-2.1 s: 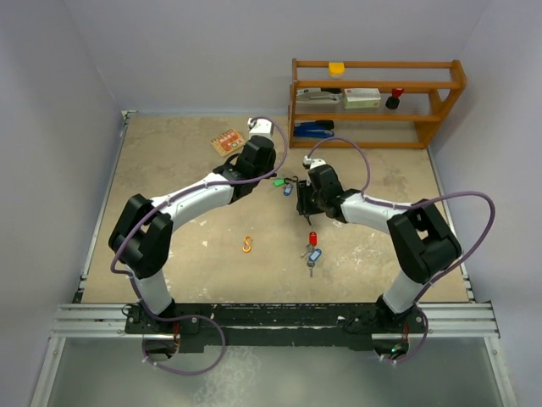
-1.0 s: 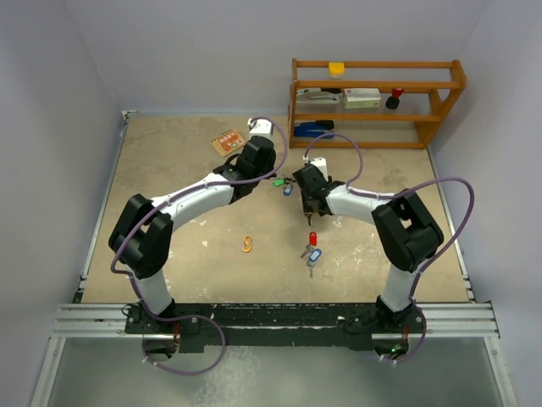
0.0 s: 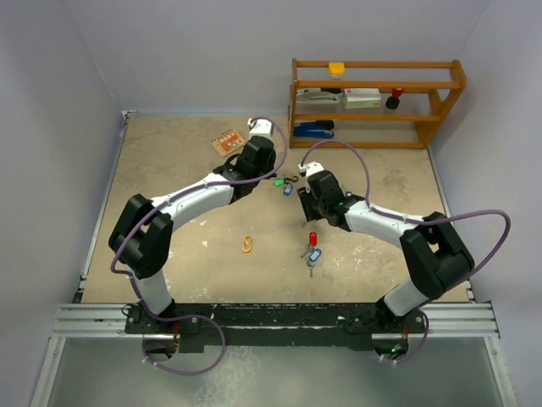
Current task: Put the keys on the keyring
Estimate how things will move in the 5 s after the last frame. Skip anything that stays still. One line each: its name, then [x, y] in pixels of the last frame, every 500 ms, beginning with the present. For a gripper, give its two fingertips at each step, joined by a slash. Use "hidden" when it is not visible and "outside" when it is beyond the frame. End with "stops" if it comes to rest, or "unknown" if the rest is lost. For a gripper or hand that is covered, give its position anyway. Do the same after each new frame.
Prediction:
robot's right gripper: [307, 210]/[317, 206] [307, 217]/[315, 213] [312, 215]/[313, 214] [314, 201]/[314, 201] [310, 204]/[310, 204] [309, 209]/[309, 209] [309, 210]/[309, 210] [308, 212]/[309, 212] [307, 212]/[312, 210] [304, 214]/[310, 211] [302, 216]/[307, 213]

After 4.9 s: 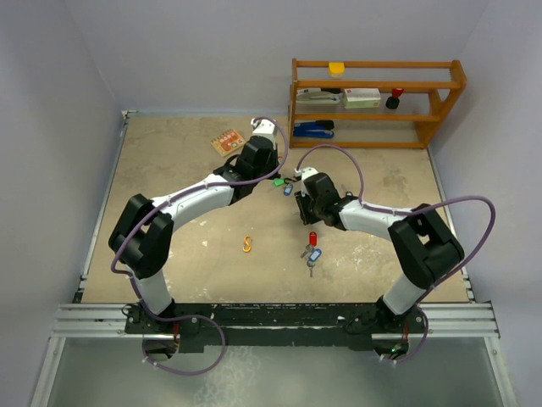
red S-shaped carabiner: [279, 158] [279, 158] [279, 158] [279, 158] [279, 158] [279, 158] [294, 162] [300, 168] [305, 172] [306, 175] [307, 177]
key with yellow tag: hidden hidden hidden hidden hidden hidden [314, 198] [311, 188] [308, 183] stops
robot's left gripper: [277, 164]/[278, 164] [277, 164]/[278, 164] [277, 164]/[278, 164] [276, 164]/[278, 164] [276, 164]/[278, 164] [277, 164]/[278, 164] [292, 165]/[293, 165] [300, 170]/[301, 170] [303, 175]/[303, 176] stops
robot's right gripper: [302, 216]/[307, 213] [302, 210]/[305, 209] [301, 211]/[306, 209] [302, 213]/[306, 211] [304, 212]/[304, 212] [312, 197]/[312, 197] [313, 189]/[313, 189] [309, 173]/[309, 173] stops

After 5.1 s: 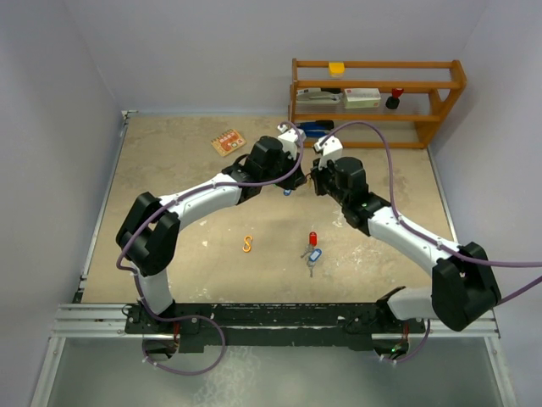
red S-shaped carabiner: [307, 177] [309, 179] [297, 172] [271, 156] [268, 154] [268, 154] [267, 154] [267, 154] [275, 156] [289, 160] [299, 162]
key with yellow tag: [307, 184] hidden [294, 179] hidden [267, 167] [265, 166] [266, 167] [266, 166] [274, 168] [288, 171] [296, 174]
key with red tag: [310, 243] [310, 243] [310, 243] [310, 243] [310, 243] [310, 243] [310, 243] [310, 244] hidden hidden [316, 183]
robot's left gripper: [305, 180]/[306, 180] [306, 182]/[307, 182] [300, 175]/[300, 176] [269, 158]/[270, 158] [265, 157]/[266, 157] [265, 158]/[266, 157] [265, 158]/[266, 158] [265, 157]/[266, 157] [269, 157]/[270, 157] [287, 163]/[287, 163] [296, 167]/[297, 167]
robot's right gripper: [312, 172]/[312, 172] [314, 171]/[321, 168] [321, 173]/[334, 170] [309, 214]/[320, 211] [304, 242]/[315, 239] [304, 244]/[313, 242] [307, 244]/[313, 243] [311, 245]/[312, 245] [317, 229]/[317, 229] [315, 194]/[315, 194] [314, 179]/[314, 179]

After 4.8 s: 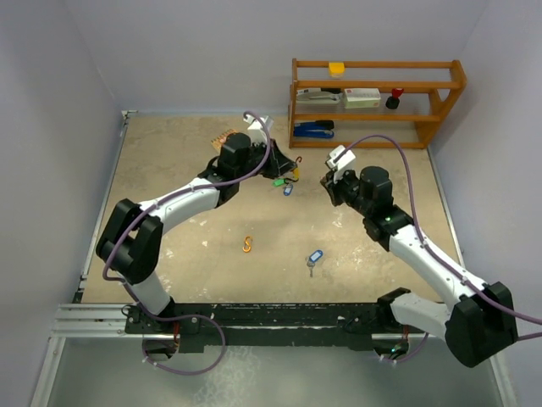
red S-shaped carabiner: [298, 161] [300, 164] [303, 170] [303, 171] [303, 172] [304, 174] [306, 175] [303, 169] [303, 168] [308, 169] [313, 173]
key with yellow tag: [296, 173] [297, 175] [301, 179] [302, 180] [302, 180] [300, 182] [302, 184] [302, 178] [300, 178] [304, 178] [309, 180]
key with red tag: [324, 183] [304, 182] [304, 179] [303, 180] [304, 179] [305, 179] [303, 180] [300, 176] [300, 176] [305, 176] [310, 179]
robot's left gripper: [295, 164]/[295, 164] [298, 168]/[298, 168] [301, 173]/[302, 174] [301, 174]/[302, 174] [302, 175]/[303, 175] [302, 177]/[303, 177] [303, 178]/[304, 178] [302, 174]/[302, 174] [298, 173]/[298, 173] [306, 172]/[307, 172] [310, 178]/[312, 177]
robot's right gripper: [320, 181]/[320, 181] [308, 175]/[308, 175] [307, 175]/[307, 175] [307, 175]/[307, 175] [307, 175]/[307, 175] [310, 173]/[310, 173] [310, 174]/[325, 162] [325, 167]/[350, 161] [332, 168]/[359, 166] [336, 170]/[363, 168] [340, 168]/[367, 166]

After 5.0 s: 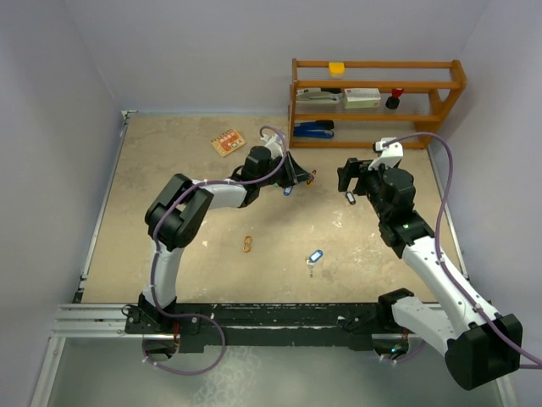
red S-shaped carabiner: [313, 174] [317, 173] [320, 174] [320, 180] [321, 176] [323, 179] [325, 180] [325, 180] [327, 180] [332, 181] [329, 177]
key with yellow tag: [309, 181] [315, 181] [318, 181] [316, 188] [315, 185] [319, 187] [320, 188] [321, 187] [325, 187] [334, 187] [332, 180]
key with red tag: [310, 180] [312, 180] [315, 181] [314, 186] [316, 183] hidden hidden [324, 183] [327, 182] [336, 181] [332, 175]
robot's left gripper: [310, 178]/[312, 177] [312, 176]/[317, 174] [315, 177]/[320, 175] [316, 182]/[321, 181] [315, 178]/[322, 179] [319, 181]/[326, 183] [320, 177]/[326, 180] [320, 177]/[326, 180] [320, 178]/[326, 181] [299, 165]/[307, 166] [290, 160]/[298, 160]
robot's right gripper: [340, 168]/[367, 166] [340, 170]/[367, 168] [340, 171]/[367, 169] [328, 171]/[351, 174] [324, 166]/[342, 173] [319, 166]/[333, 173] [321, 171]/[329, 175] [324, 174]/[325, 175] [326, 173]/[326, 173] [337, 172]/[337, 172] [332, 166]/[332, 166]

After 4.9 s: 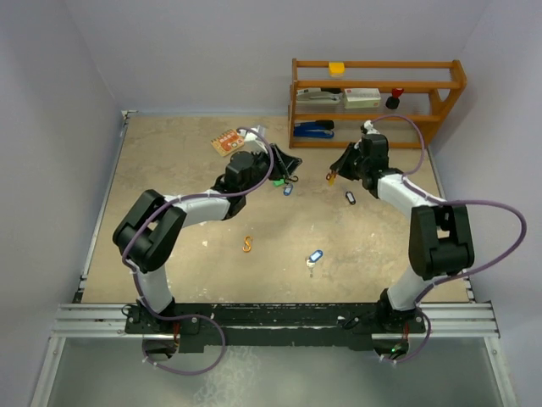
robot's left gripper: [291, 160]/[300, 160] [287, 160]/[295, 159] [280, 162]/[288, 161] [268, 163]/[277, 161] [254, 196]/[266, 196] [241, 216]/[253, 216] [243, 228]/[256, 227] [237, 240]/[254, 238] [239, 241]/[254, 240] [242, 241]/[253, 240] [245, 242]/[254, 241]
robot's right gripper: [333, 167]/[333, 167] [329, 158]/[340, 162] [340, 170]/[353, 174] [338, 194]/[352, 197] [321, 214]/[335, 214] [324, 218]/[338, 216] stops

